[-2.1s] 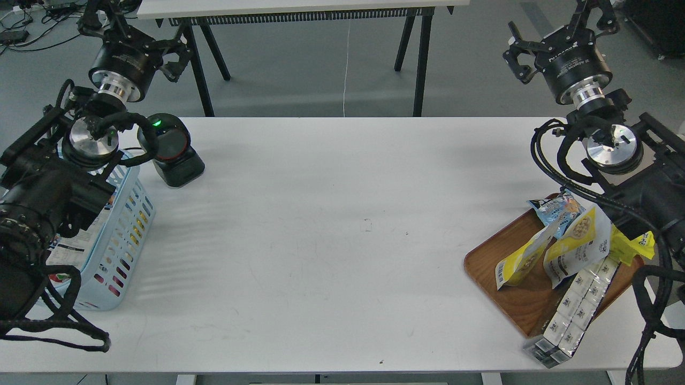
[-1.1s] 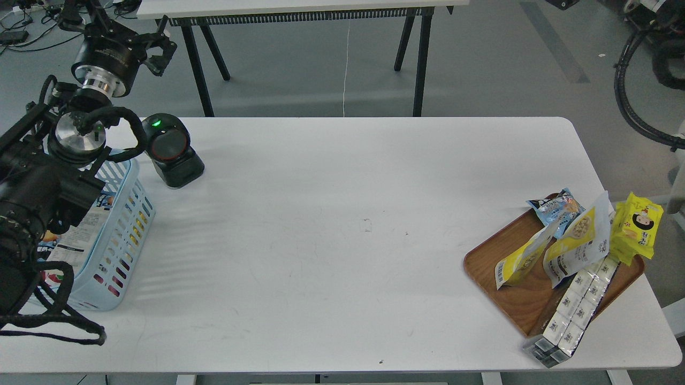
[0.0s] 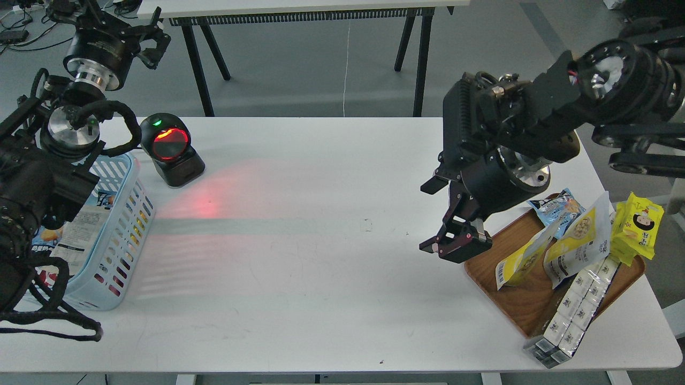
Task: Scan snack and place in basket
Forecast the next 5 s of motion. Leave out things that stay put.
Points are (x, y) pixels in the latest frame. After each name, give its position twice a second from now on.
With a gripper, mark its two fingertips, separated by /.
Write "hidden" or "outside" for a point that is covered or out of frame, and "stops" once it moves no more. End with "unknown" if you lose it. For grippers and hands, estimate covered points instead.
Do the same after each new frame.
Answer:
yellow and white snack pouch: (526, 256) (526, 256) (526, 256) (526, 256) (524, 256) (520, 245) (506, 220) (436, 191) (370, 209) (333, 224) (328, 230)
robot's right gripper: (422, 245)/(425, 193) (519, 268)/(512, 219) (542, 271)/(537, 228) (537, 258)/(536, 225) (539, 246)/(539, 231) (537, 235)/(537, 235) (528, 207)/(528, 207) (455, 169)/(455, 169) (387, 203)/(387, 203) (339, 215)/(339, 215) (343, 219)/(343, 218)

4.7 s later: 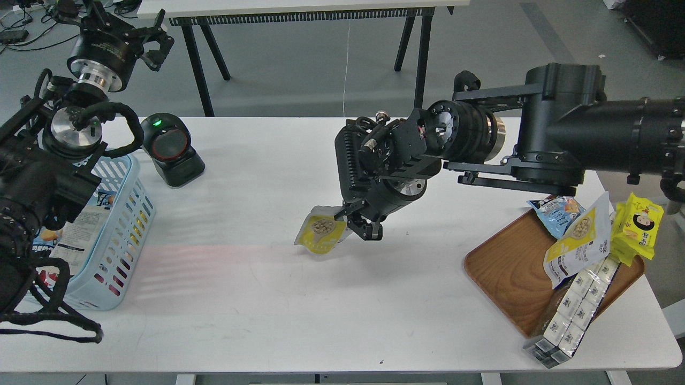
yellow and white snack pouch: (325, 230) (331, 231) (336, 229) (339, 228) (339, 228) (339, 228) (339, 228) (339, 228) (341, 229) (343, 230) (335, 217)
robot's left gripper: outside/(171, 15) outside/(171, 16) outside/(167, 6) outside outside outside outside (396, 153)/(373, 109) (354, 222)/(345, 180) (345, 221)/(340, 199) (336, 213)/(335, 208)
robot's right gripper: (340, 218)/(340, 218) (345, 221)/(344, 215) (346, 223)/(344, 191) (337, 166)/(353, 117) (406, 54)/(435, 52) outside outside outside/(562, 12) outside/(553, 27) stops

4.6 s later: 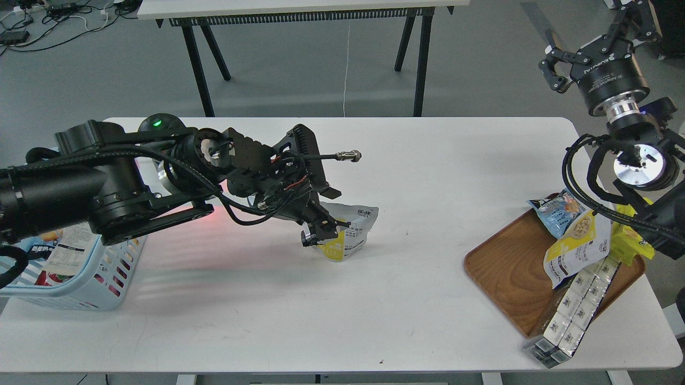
yellow and white snack pouch: (344, 230) (332, 213) (320, 196) (281, 184) (239, 168) (220, 164) (229, 164) (239, 164) (247, 162) (239, 156) (224, 149)
robot's left gripper: (342, 217)/(338, 202) (336, 211)/(336, 211) (335, 201)/(335, 201) (272, 170)/(272, 170) (219, 152)/(219, 152) (211, 152)/(211, 152) (220, 155)/(220, 155) (232, 159)/(232, 159) (242, 152)/(242, 152) (231, 142)/(231, 142) (223, 138)/(223, 138)
robot's right gripper: outside/(552, 27) outside/(553, 28) outside/(558, 26) outside/(561, 21) outside/(558, 18) outside/(561, 16) outside/(563, 17) outside/(563, 17) outside/(569, 13) outside/(571, 15) outside/(577, 11)

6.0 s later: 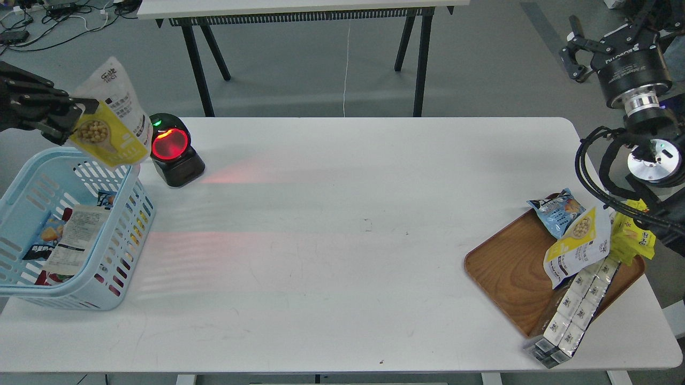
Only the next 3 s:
yellow and white snack pouch: (112, 118) (55, 142) (74, 186) (83, 200) stops
robot's left gripper: (82, 102)/(82, 102) (17, 125)/(17, 124) (39, 152)/(26, 145) (84, 68)/(44, 67) outside outside outside/(196, 25)
robot's right gripper: outside/(576, 13) outside/(575, 15) outside/(576, 15) outside/(581, 13) outside/(590, 7) outside/(583, 9) outside/(560, 25)

